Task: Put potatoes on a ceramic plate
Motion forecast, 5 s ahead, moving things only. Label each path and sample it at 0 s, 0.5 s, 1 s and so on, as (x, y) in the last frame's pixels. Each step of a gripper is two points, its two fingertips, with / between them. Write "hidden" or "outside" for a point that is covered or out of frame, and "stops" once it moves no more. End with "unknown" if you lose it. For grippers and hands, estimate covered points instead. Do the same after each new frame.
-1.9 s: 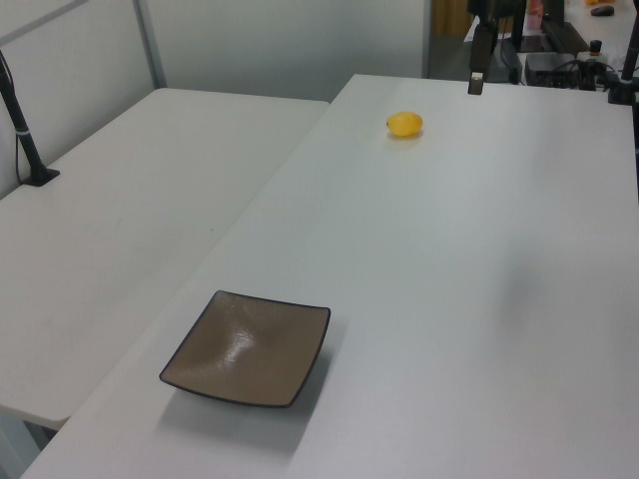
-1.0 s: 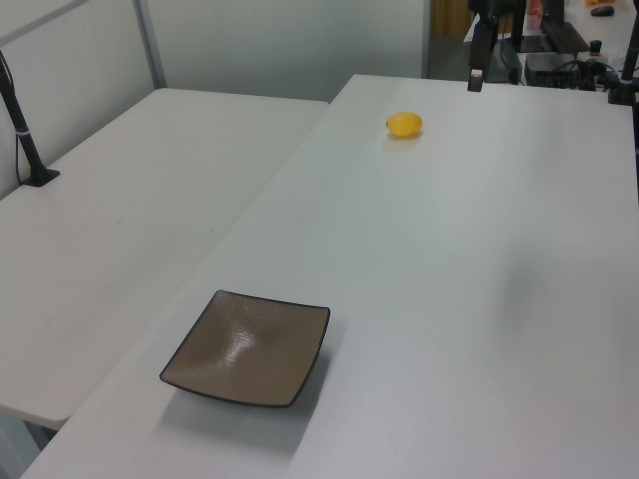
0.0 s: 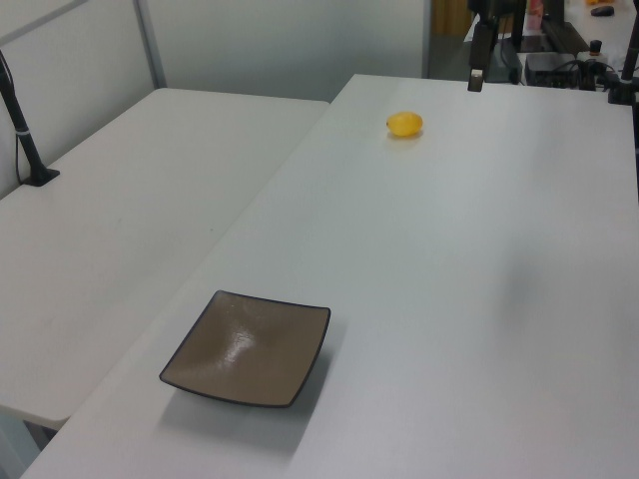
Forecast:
yellow potato: (404, 124) (404, 124) (404, 124) (404, 124) (404, 124) (404, 124) (404, 124) (404, 124) (404, 124) (403, 118) (406, 88)
gripper: (481, 78)/(474, 92) (481, 79)/(477, 94) (484, 62)/(493, 77) (475, 56)/(484, 72) (455, 51)/(459, 69) (425, 70)/(425, 90) (412, 94)/(409, 116) (406, 105)/(402, 129) (405, 115)/(401, 137) (402, 118)/(400, 134) (404, 80)/(400, 97)

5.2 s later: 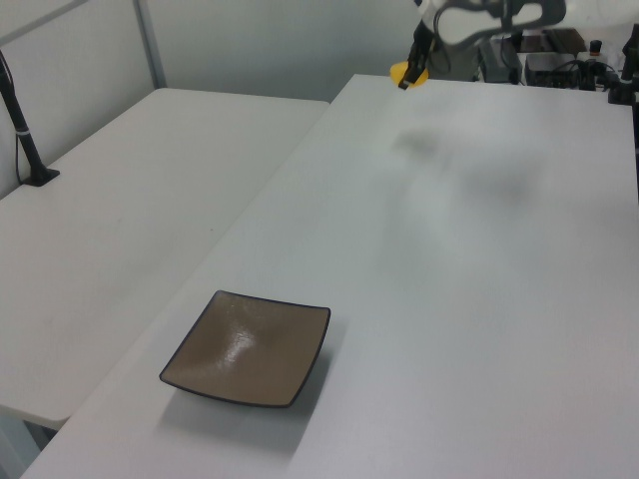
yellow potato: (408, 74) (425, 47) (445, 45) (436, 91) (393, 162) (328, 229) (286, 265) (265, 312) (249, 347) stops
gripper: (407, 69)/(404, 85) (421, 47)/(419, 61) (439, 47)/(438, 59) (432, 99)/(426, 110) (396, 161)/(383, 175) (329, 229)/(309, 243) (283, 265)/(263, 277) (266, 310)/(247, 323) (269, 317)/(248, 332) (272, 298)/(245, 316) (325, 237)/(296, 255)

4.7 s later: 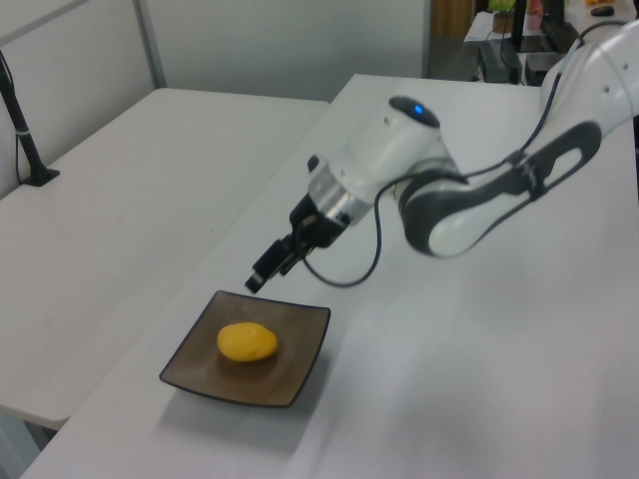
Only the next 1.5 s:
gripper: (278, 274)/(250, 290) (387, 196)/(357, 218) (487, 103)/(463, 122) (500, 72)/(490, 87)

